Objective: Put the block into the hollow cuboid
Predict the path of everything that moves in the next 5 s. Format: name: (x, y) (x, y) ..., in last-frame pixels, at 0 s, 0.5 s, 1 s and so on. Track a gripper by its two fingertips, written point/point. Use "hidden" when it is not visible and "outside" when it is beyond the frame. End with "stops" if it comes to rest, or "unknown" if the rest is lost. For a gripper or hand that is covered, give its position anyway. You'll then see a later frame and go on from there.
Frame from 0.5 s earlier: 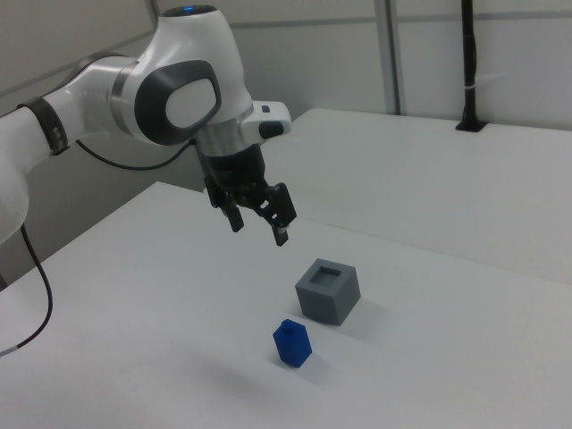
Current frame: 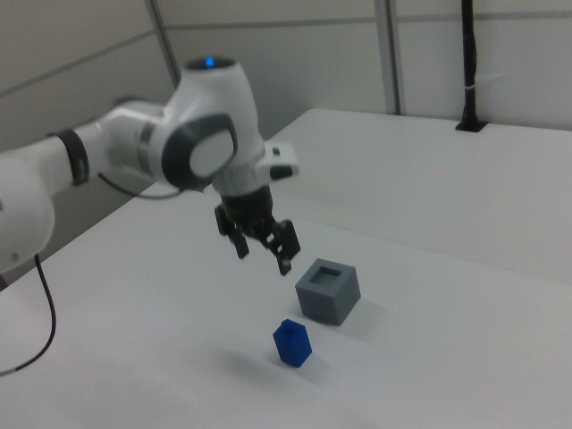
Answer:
blue block: (292, 343) (293, 343) (293, 342) (294, 341) (292, 275) (303, 271) (314, 266) (324, 262) (320, 264) (315, 267) (312, 270)
gripper: (286, 270)/(247, 256) (305, 323)/(268, 312) (309, 343)/(272, 331) (302, 343)/(282, 337) (300, 280)/(280, 274) (322, 245)/(302, 241) (331, 253)/(311, 249) (332, 264)/(312, 260) (328, 264)/(308, 259) (325, 266)/(306, 260) (321, 273)/(298, 265)

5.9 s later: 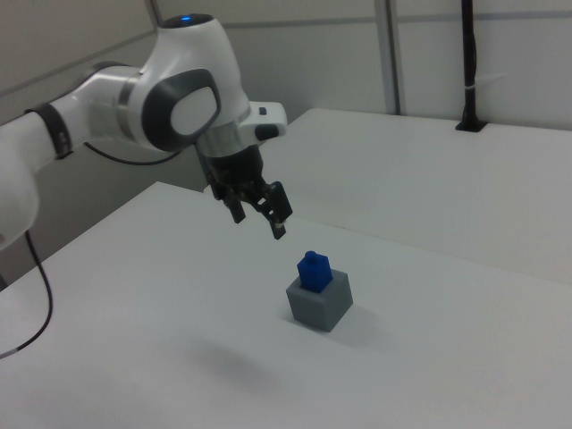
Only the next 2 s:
gripper: (282, 235)/(245, 221) (269, 246)/(232, 231) stops

